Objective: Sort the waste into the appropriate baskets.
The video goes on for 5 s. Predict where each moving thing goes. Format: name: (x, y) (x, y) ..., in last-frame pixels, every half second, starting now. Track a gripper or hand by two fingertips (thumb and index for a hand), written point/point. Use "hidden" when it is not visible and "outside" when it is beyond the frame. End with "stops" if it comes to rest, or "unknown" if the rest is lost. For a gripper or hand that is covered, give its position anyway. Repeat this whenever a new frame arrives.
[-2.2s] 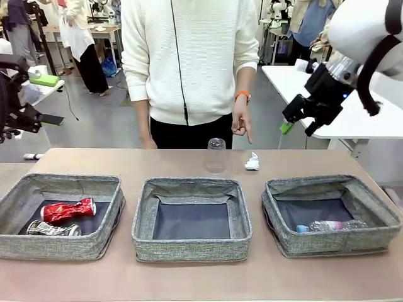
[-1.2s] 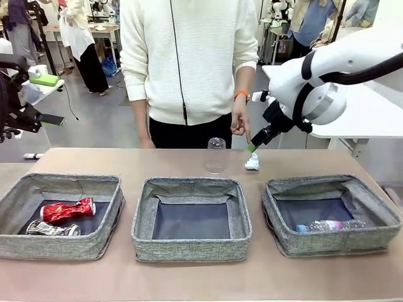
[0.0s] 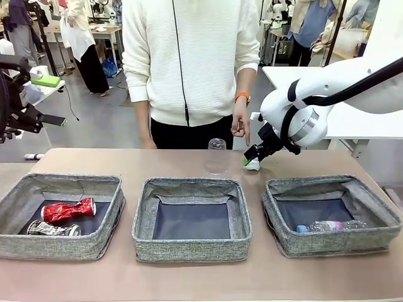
crumpled white tissue: (253, 164) (255, 164) (257, 165) (298, 145) (285, 128) (272, 112) (246, 61) (215, 16) (184, 32) stops
hand on the left: (157, 152)/(152, 161) (157, 152)/(152, 161) (156, 152)/(152, 161) (157, 152)/(153, 161) (150, 152)/(145, 162) (142, 153)/(138, 163) (144, 152)/(139, 162) (149, 151)/(145, 161) (161, 150)/(156, 160) stops
hand on the right: (234, 132)/(248, 146) (234, 132)/(248, 146) (234, 133)/(249, 146) (232, 135)/(234, 143) (226, 142)/(230, 151) (221, 150)/(226, 159) (222, 151)/(227, 160) (225, 151)/(229, 160) (230, 151)/(234, 160) stops
robot's right gripper: (252, 161)/(247, 162) (251, 163)/(250, 163) (252, 162)/(251, 162) (292, 143)/(290, 143) (290, 129)/(288, 129) (276, 118)/(273, 118) (238, 48)/(233, 48) (210, 20)/(205, 19) (180, 41)/(176, 40) stops

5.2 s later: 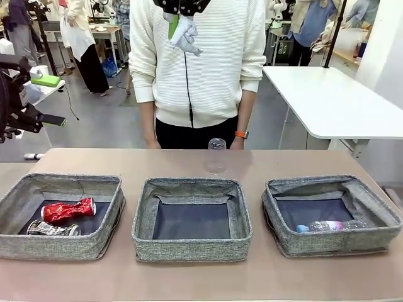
crumpled white tissue: (184, 33) (184, 33) (184, 34) (182, 36) (180, 38) (171, 85) (164, 180) (189, 196) (190, 202) (188, 218) (187, 234)
hand on the right: (230, 151)/(234, 161) (225, 133)/(227, 138) (218, 122)/(221, 128) (208, 125)/(215, 136) (198, 127)/(210, 144) (192, 129)/(206, 149) (193, 129)/(206, 150) (193, 129)/(206, 149) (198, 132)/(210, 150) (209, 140)/(218, 154) (221, 149)/(227, 158)
robot's right gripper: (181, 41)/(176, 40) (181, 41)/(176, 40) (181, 41)/(176, 40) (181, 41)/(176, 40) (181, 41)/(176, 40) (155, 78)/(150, 77) (159, 182)/(155, 182) (186, 193)/(182, 193) (199, 188)/(169, 192) (197, 185)/(167, 187) (198, 182)/(162, 182)

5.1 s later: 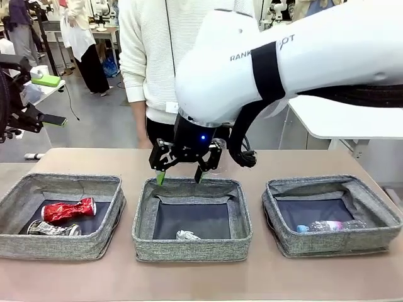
hand on the right: (223, 150)/(229, 159) (224, 151)/(230, 160) (224, 151)/(229, 160) (223, 151)/(227, 161) (221, 149)/(226, 159) (217, 133)/(224, 147) (213, 118)/(222, 136) (209, 110)/(220, 130) (205, 108)/(218, 128) (201, 105)/(217, 126) (200, 104)/(216, 126)
robot's right gripper: (197, 181)/(161, 181) (206, 145)/(181, 117) (282, 148)/(280, 107) (291, 155)/(289, 116) (290, 155)/(288, 116) (290, 155)/(288, 115) (290, 155)/(288, 115) (290, 155)/(288, 115) (290, 154)/(288, 115) (286, 110)/(287, 88) (271, 108)/(261, 112)

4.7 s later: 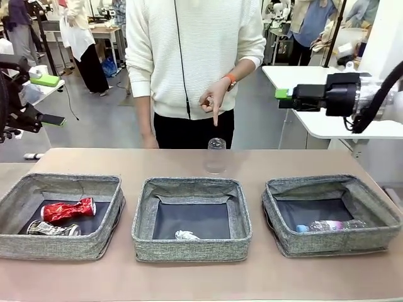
clear plastic cup: (216, 157) (216, 157) (216, 157) (216, 157) (216, 157) (216, 157) (216, 157) (215, 157) (214, 157) (225, 156) (243, 153)
hand on the right: (200, 104)/(216, 125) (200, 104)/(216, 126) (201, 105)/(217, 127) (202, 105)/(217, 127) (202, 106)/(218, 128) (202, 105)/(217, 128) (201, 105)/(216, 128) (200, 105)/(215, 129) (200, 106)/(215, 129) (200, 109)/(211, 126) (201, 113)/(205, 121)
robot's right gripper: (279, 104)/(277, 92) (264, 116)/(250, 127) (254, 127)/(243, 141) (251, 143)/(251, 156) (247, 143)/(245, 156) (235, 143)/(230, 154) (222, 148)/(217, 159) (213, 153)/(208, 163) (210, 155)/(207, 161) (209, 157)/(208, 158) (222, 158)/(222, 158)

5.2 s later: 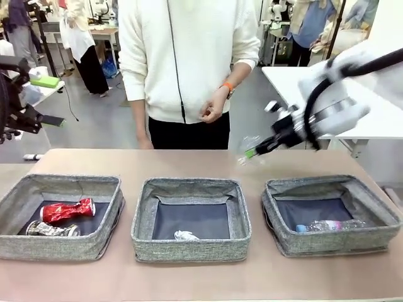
clear plastic cup: (251, 152) (297, 126) (301, 130) (279, 113) (260, 100) (241, 87) (222, 74) (216, 70) (213, 71) stops
hand on the left: (154, 150)/(149, 160) (146, 150)/(142, 160) (140, 150)/(136, 160) (140, 151)/(136, 161) (146, 151)/(141, 161) (152, 150)/(148, 160) (159, 150)/(155, 160) (161, 150)/(156, 160) (159, 150)/(155, 159) (157, 149)/(153, 157) (159, 148)/(153, 156)
hand on the right: (201, 115)/(202, 120) (220, 149)/(226, 158) (215, 150)/(221, 160) (217, 151)/(222, 160) (220, 151)/(225, 160) (224, 151)/(229, 160) (228, 150)/(233, 160) stops
robot's right gripper: (243, 155)/(243, 155) (291, 129)/(291, 130) (294, 135)/(293, 136) (282, 123)/(281, 124) (219, 99)/(216, 98) (220, 80)/(216, 81) (217, 76)/(213, 77) (218, 78)/(214, 78) (214, 78)/(211, 78) stops

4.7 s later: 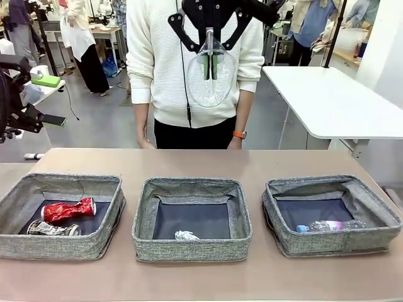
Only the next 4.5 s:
clear plastic cup: (211, 73) (211, 73) (211, 73) (211, 73) (223, 78) (242, 87) (273, 120) (322, 192) (326, 200) (325, 193)
hand on the right: (227, 150)/(232, 160) (228, 150)/(232, 160) (246, 145)/(260, 157) (265, 140)/(287, 155) (273, 138)/(299, 153) (274, 136)/(302, 151) (275, 135)/(303, 151) (275, 135)/(303, 151) (274, 136)/(302, 153) (273, 138)/(301, 154)
robot's right gripper: (214, 79)/(210, 79) (214, 79)/(210, 79) (214, 79)/(210, 79) (214, 79)/(210, 79) (214, 79)/(210, 79) (218, 82)/(214, 82) (300, 112)/(297, 112) (347, 205)/(344, 204) (322, 201)/(319, 199) (326, 194)/(324, 192)

